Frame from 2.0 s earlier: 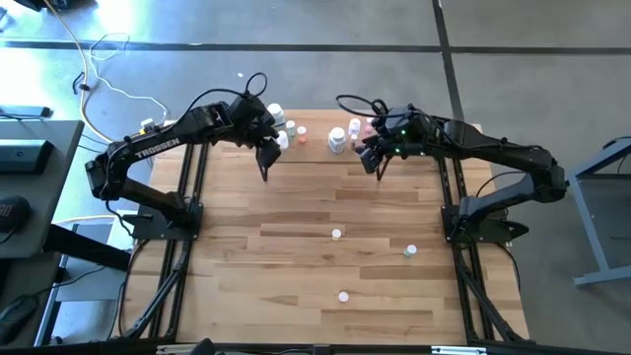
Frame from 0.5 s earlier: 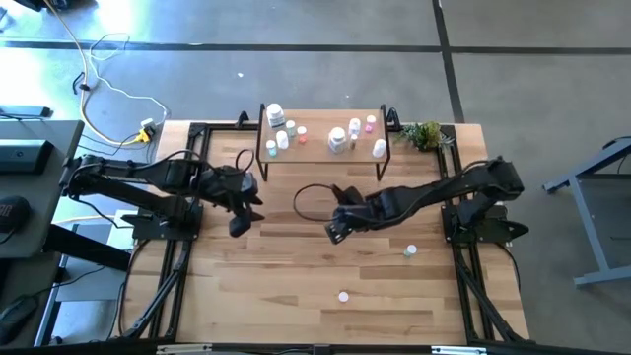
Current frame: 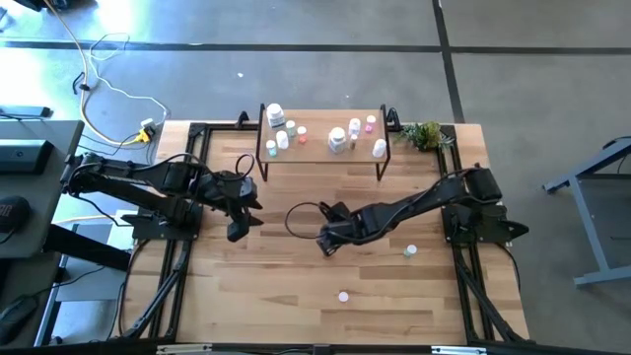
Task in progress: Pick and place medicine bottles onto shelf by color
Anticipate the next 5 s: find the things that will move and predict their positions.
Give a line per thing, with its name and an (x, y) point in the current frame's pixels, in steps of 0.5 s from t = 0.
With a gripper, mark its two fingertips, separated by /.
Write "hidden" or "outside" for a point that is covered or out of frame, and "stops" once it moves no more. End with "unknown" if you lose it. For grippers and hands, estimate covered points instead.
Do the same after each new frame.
yellow bottle with white cap: hidden hidden hidden hidden (325, 108) hidden hidden hidden hidden (342, 120) hidden
robot's left gripper: (262, 209)/(263, 223) (262, 209)/(263, 223) (262, 208)/(263, 222) (262, 183)/(266, 196) (260, 170)/(265, 182) (257, 163)/(264, 174) (256, 162)/(263, 172) (256, 162)/(263, 172) (256, 162)/(263, 172) (256, 162)/(263, 172) (258, 168)/(263, 179)
robot's right gripper: (330, 234)/(339, 228) (333, 235)/(339, 232) (328, 233)/(332, 230) (311, 183)/(315, 179) (321, 117)/(324, 113) (336, 103)/(339, 99) (339, 116)/(342, 113) (341, 118)/(344, 114) (340, 119)/(345, 113) (338, 109)/(345, 102) (342, 131)/(349, 124)

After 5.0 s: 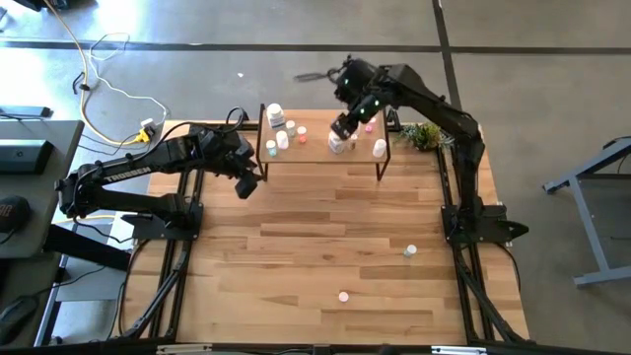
robot's left gripper: (258, 166)/(263, 178) (261, 184)/(263, 197) (261, 193)/(261, 207) (261, 196)/(261, 210) (261, 196)/(262, 210) (266, 194)/(268, 207) (271, 194)/(275, 205) (273, 205)/(276, 217) stops
robot's right gripper: (341, 128)/(348, 121) (337, 173)/(344, 164) (347, 218)/(355, 209) (369, 242)/(377, 233) (407, 238)/(417, 230) (420, 235)/(429, 227) (421, 238)/(431, 229) (414, 239)/(424, 231) (407, 251)/(418, 244) (407, 254)/(417, 247) (410, 252)/(415, 249)

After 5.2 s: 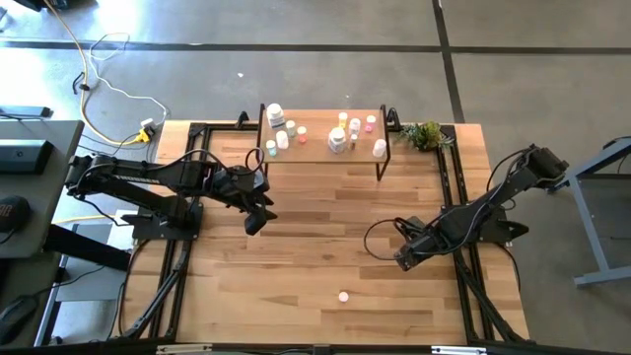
green bottle with white cap: hidden hidden (370, 215) (367, 168) (378, 123) hidden hidden hidden hidden hidden hidden
robot's left gripper: (274, 205)/(277, 217) (274, 204)/(277, 216) (274, 196)/(277, 209) (278, 182)/(282, 195) (279, 166)/(286, 178) (279, 165)/(286, 177) (279, 165)/(286, 177) (279, 165)/(286, 177) (279, 166)/(286, 178) (280, 170)/(286, 182) (286, 175)/(291, 191)
robot's right gripper: (409, 255)/(413, 253) (390, 248)/(394, 245) (372, 214)/(376, 212) (367, 171)/(371, 169) (380, 117)/(384, 115) (383, 120)/(387, 117) (377, 132)/(381, 129) (375, 139)/(379, 135) (374, 140)/(380, 135) (373, 136)/(379, 131) (368, 120)/(375, 115)

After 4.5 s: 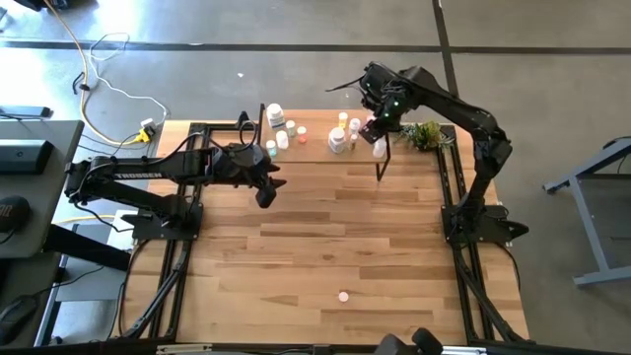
red bottle with white cap: (343, 297) (343, 297) (343, 297) (343, 297) (343, 297) (343, 297) (343, 297) (343, 297) (343, 297) (346, 268) (351, 221)
robot's left gripper: (280, 170)/(286, 182) (286, 175)/(291, 191) (310, 203)/(310, 222) (326, 237)/(322, 257) (336, 263)/(331, 283) (344, 283)/(338, 301) (351, 288)/(344, 306) (348, 291)/(343, 305) (347, 295)/(343, 303) (353, 284)/(351, 291) (356, 221)/(356, 229)
robot's right gripper: (373, 136)/(379, 131) (368, 120)/(375, 115) (362, 131)/(369, 125) (359, 125)/(366, 119) (357, 124)/(365, 117) (359, 121)/(366, 114) (359, 121)/(367, 114) (359, 121)/(367, 114) (359, 121)/(367, 114) (359, 121)/(366, 114) (360, 108)/(369, 102)

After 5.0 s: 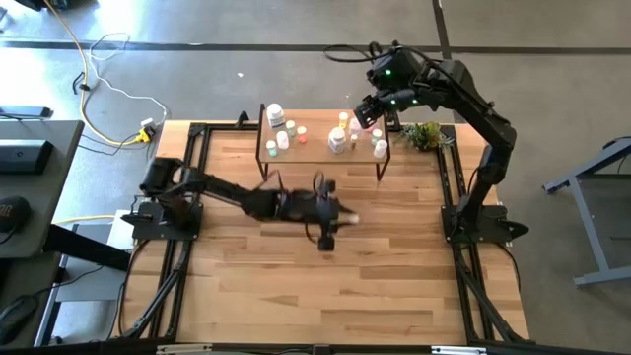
red bottle with white cap: (351, 218) (337, 156) (319, 132) (309, 141) (314, 144) (313, 148) stops
robot's left gripper: (356, 217)/(356, 224) (343, 153)/(345, 160) (322, 123)/(326, 130) (312, 139)/(316, 145) (316, 138)/(320, 143) (315, 145)/(319, 150) (309, 139)/(314, 145) (314, 145)/(318, 150) (311, 144)/(315, 149) stops
robot's right gripper: (361, 107)/(369, 102) (367, 103)/(376, 98) (373, 96)/(381, 90) (375, 92)/(384, 86) (375, 95)/(384, 89) stops

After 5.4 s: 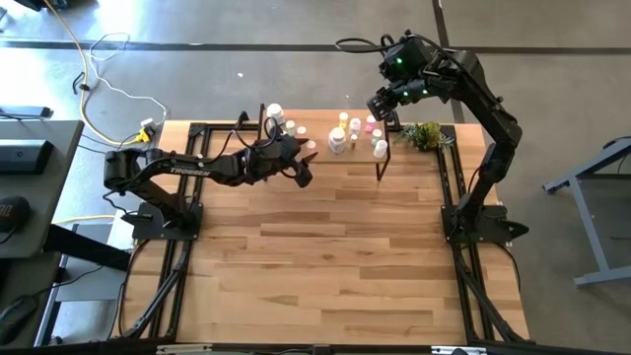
robot's left gripper: (309, 140)/(317, 153) (305, 137)/(314, 150) (289, 144)/(296, 158) (275, 151)/(280, 166) (275, 151)/(276, 166) (275, 151)/(277, 166) (275, 154)/(276, 162) (276, 159)/(277, 164) (278, 159)/(281, 163) (284, 155)/(287, 160) (290, 156)/(291, 162)
robot's right gripper: (377, 99)/(385, 93) (377, 99)/(385, 93) (377, 99)/(385, 93) (377, 99)/(385, 93) (377, 99)/(385, 93) (377, 99)/(385, 93) (377, 99)/(385, 93) (377, 99)/(385, 93) (377, 99)/(385, 93) (364, 106)/(371, 100) (341, 122)/(347, 115)

